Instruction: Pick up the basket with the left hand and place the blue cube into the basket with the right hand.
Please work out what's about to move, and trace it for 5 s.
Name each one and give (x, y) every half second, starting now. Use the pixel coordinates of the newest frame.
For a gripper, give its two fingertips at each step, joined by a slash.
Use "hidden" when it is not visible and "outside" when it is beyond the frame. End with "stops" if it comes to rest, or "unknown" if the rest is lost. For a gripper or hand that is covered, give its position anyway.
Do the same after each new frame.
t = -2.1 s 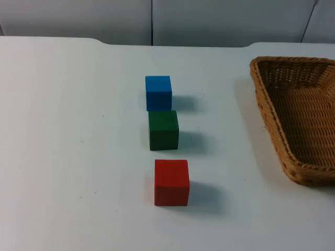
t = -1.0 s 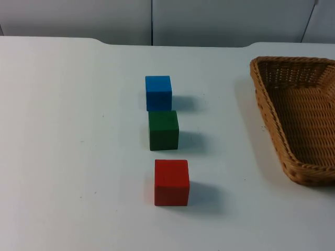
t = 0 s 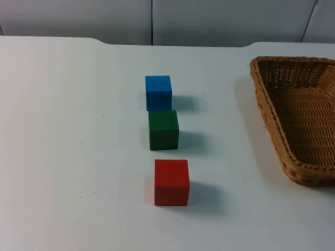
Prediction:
wicker basket: (312, 119) (312, 119) (312, 119) (312, 119) (312, 119) (314, 120) (320, 123) (314, 110) (285, 68) (256, 26) (194, 11)
left gripper: outside (223, 19)/(289, 6) (250, 65)/(314, 60) (253, 101)/(315, 99) (256, 118)/(311, 115) (266, 131)/(308, 129) (275, 134)/(297, 133) (280, 129)/(294, 129) outside outside outside

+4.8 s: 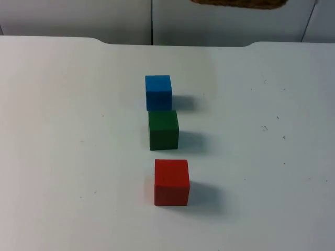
wicker basket: (238, 1) (127, 26) (67, 65) (42, 104) (39, 112) (33, 112) (28, 112) (24, 112) (24, 107) (24, 103) (24, 101)
blue cube: (159, 93) (159, 93) (159, 93) (159, 93) (159, 93) (159, 93) (159, 93) (159, 93) (159, 93) (159, 93) (159, 82)
left gripper: outside (44, 3)/(63, 5) (0, 58)/(8, 59) outside outside outside outside outside outside outside outside
right gripper: outside outside outside outside outside outside outside (136, 31)/(193, 37) (137, 53)/(189, 59) (137, 74)/(185, 81) (140, 76)/(181, 81)

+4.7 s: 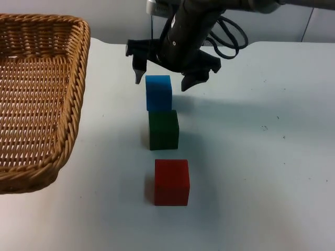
wicker basket: (24, 101) (24, 100) (24, 100) (24, 100) (24, 100) (24, 100) (24, 100) (24, 101) (25, 105) (26, 109) (31, 115)
blue cube: (159, 93) (160, 75) (161, 57) hidden hidden hidden (19, 84) (20, 87) (21, 91) (23, 94) (29, 101)
right gripper: (138, 83)/(183, 89) (142, 72)/(180, 75) (146, 61)/(177, 61) outside outside outside (1, 83)/(46, 67) (0, 71)/(49, 55) outside outside outside

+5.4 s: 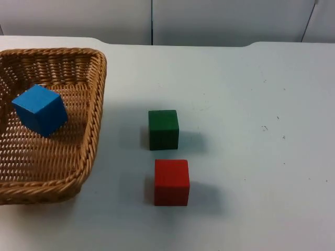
wicker basket: (40, 124) (48, 137) (51, 136) stops
blue cube: (40, 110) (53, 125) (57, 124) stops
left gripper: outside (0, 150)/(5, 149) (0, 147)/(11, 146) (0, 144)/(23, 140) outside outside outside outside outside outside outside

